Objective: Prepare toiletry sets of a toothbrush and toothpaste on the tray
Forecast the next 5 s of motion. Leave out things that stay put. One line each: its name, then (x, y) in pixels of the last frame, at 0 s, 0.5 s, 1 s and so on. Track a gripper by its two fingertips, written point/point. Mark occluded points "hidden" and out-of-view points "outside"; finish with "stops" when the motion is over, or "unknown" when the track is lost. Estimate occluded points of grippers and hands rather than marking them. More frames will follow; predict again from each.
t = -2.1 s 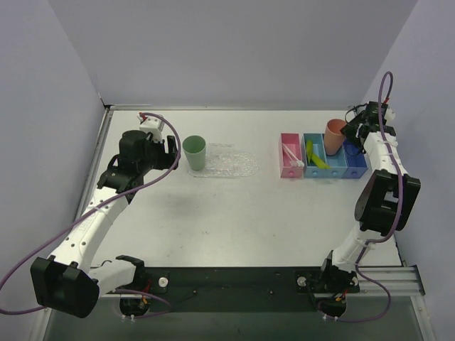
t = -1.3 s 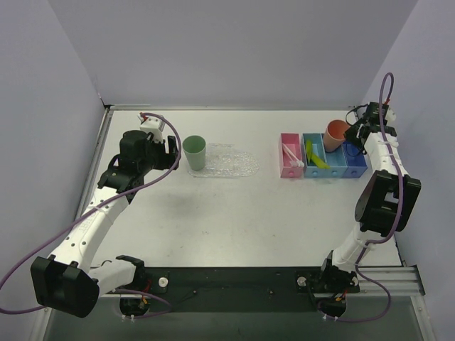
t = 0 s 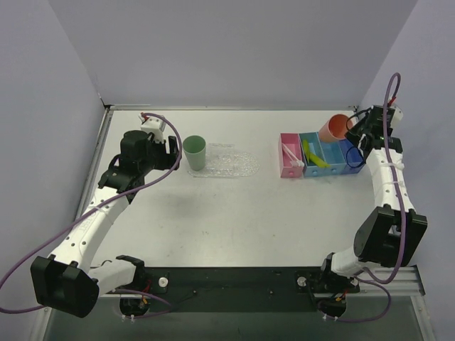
orange cup: (333, 128) (309, 129) (283, 138) (265, 145) (259, 148) (254, 151) (250, 152) stops
robot's right gripper: (347, 134)/(349, 136) (327, 131)/(329, 132) (294, 135)/(297, 136) (273, 138)/(275, 138) (264, 145)/(266, 145) (262, 147)/(265, 147) (260, 144)/(262, 144) (258, 145)/(261, 145) (258, 146)/(261, 146) (257, 146)/(262, 146) (254, 145)/(264, 145)

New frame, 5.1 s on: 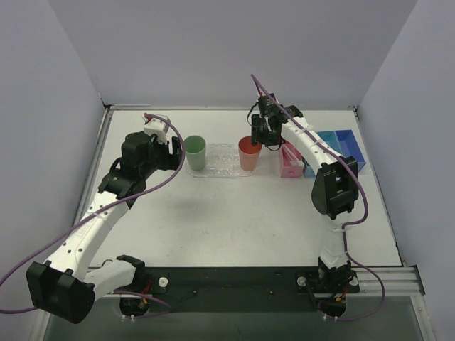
green toothpaste tube: (306, 151) (306, 151) (306, 151) (306, 151) (306, 151) hidden hidden hidden (303, 149) (282, 157) (259, 166)
robot's left gripper: (164, 149)/(184, 153) (166, 149)/(185, 154) (164, 152)/(184, 156) (164, 151)/(184, 156) (164, 152)/(184, 156) (164, 152)/(184, 156) (164, 152)/(184, 156) (165, 152)/(184, 156) (171, 151)/(190, 157) (191, 157)/(206, 167) (215, 168)/(223, 183)
robot's right gripper: (254, 145)/(264, 145) (256, 145)/(267, 145) (272, 134)/(285, 133) (302, 150)/(312, 150) (304, 153)/(311, 153) (305, 155)/(310, 155) (306, 156)/(308, 156) (306, 155)/(308, 155) (309, 142)/(312, 142) (298, 150)/(301, 150) (268, 164)/(269, 164)

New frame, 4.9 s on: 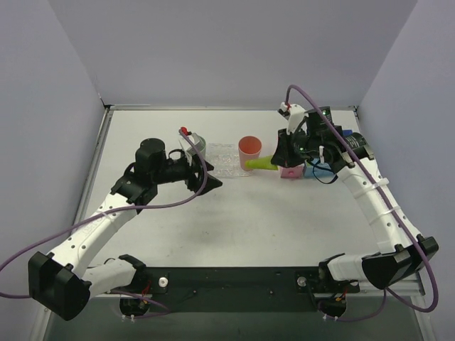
green toothpaste tube: (263, 163) (236, 186) (223, 197) (220, 192) (218, 185) (218, 179) (233, 153) (234, 143) (231, 137) (228, 135) (227, 135)
robot's left gripper: (213, 167)/(222, 182) (226, 182)/(230, 198) (232, 197)/(232, 204) (232, 193)/(233, 196) (229, 181)/(230, 184) (227, 175)/(232, 185) (185, 154)/(203, 165) (157, 156)/(180, 161) stops
robot's right gripper: (271, 161)/(273, 161) (238, 185)/(240, 183) (233, 188)/(234, 187) (233, 181)/(237, 175) (229, 172)/(233, 169) (227, 167)/(228, 166) (243, 145)/(245, 144) (235, 137)/(237, 136) (231, 132)/(233, 131) (228, 130)/(230, 129) (226, 130)/(229, 129)

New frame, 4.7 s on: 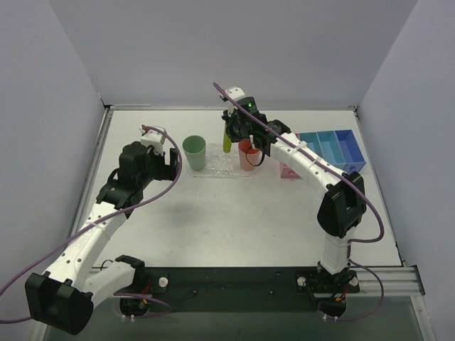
green toothpaste tube: (227, 136) (226, 134) (225, 138) (225, 139) (225, 141) (225, 145) stops
robot's right gripper: (227, 132)/(230, 131) (226, 130)/(228, 129) (225, 133)/(227, 132) (225, 133)/(227, 133) (225, 135)/(227, 134) (225, 138)/(227, 137) (225, 139)/(227, 138) (225, 140)/(226, 139) (224, 141)/(227, 140) (221, 145)/(230, 139) (240, 126)/(252, 121)

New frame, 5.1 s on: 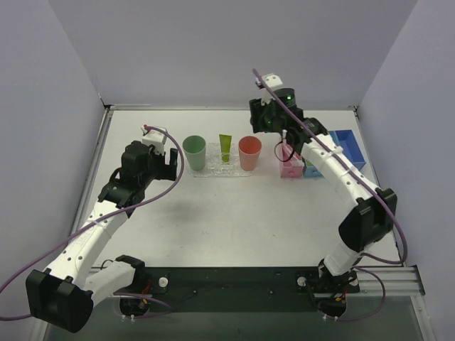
robot's right gripper: (252, 121)/(264, 117) (315, 143)/(319, 143) (309, 157)/(313, 157) (304, 156)/(313, 155) (305, 157)/(311, 156) (306, 156)/(308, 156) (312, 143)/(314, 142) (313, 143)/(316, 142) (303, 154)/(312, 153) (304, 150)/(308, 150) (308, 148)/(313, 148)

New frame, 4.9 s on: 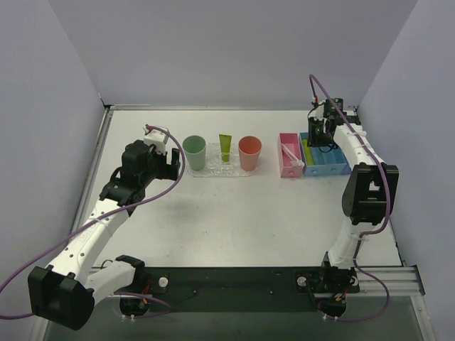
green toothpaste tube: (307, 152) (307, 152) (307, 152) (307, 152) (310, 152) (312, 148) (308, 145) (287, 157) (260, 178) (242, 190) (236, 193)
robot's left gripper: (156, 158)/(179, 163) (156, 158)/(179, 163) (156, 158)/(179, 163) (156, 157)/(179, 163) (155, 157)/(178, 163) (155, 157)/(178, 163) (156, 157)/(178, 163) (173, 160)/(194, 169) (209, 170)/(222, 183) (214, 172)/(224, 182) (220, 175)/(226, 182)
robot's right gripper: (308, 146)/(313, 146) (303, 157)/(312, 156) (304, 156)/(313, 156) (307, 158)/(310, 158) (308, 159)/(311, 159) (312, 149)/(314, 149) (315, 143)/(317, 143) (291, 155)/(293, 154) (258, 182)/(260, 180) (242, 191)/(244, 189) (235, 194)/(237, 192)

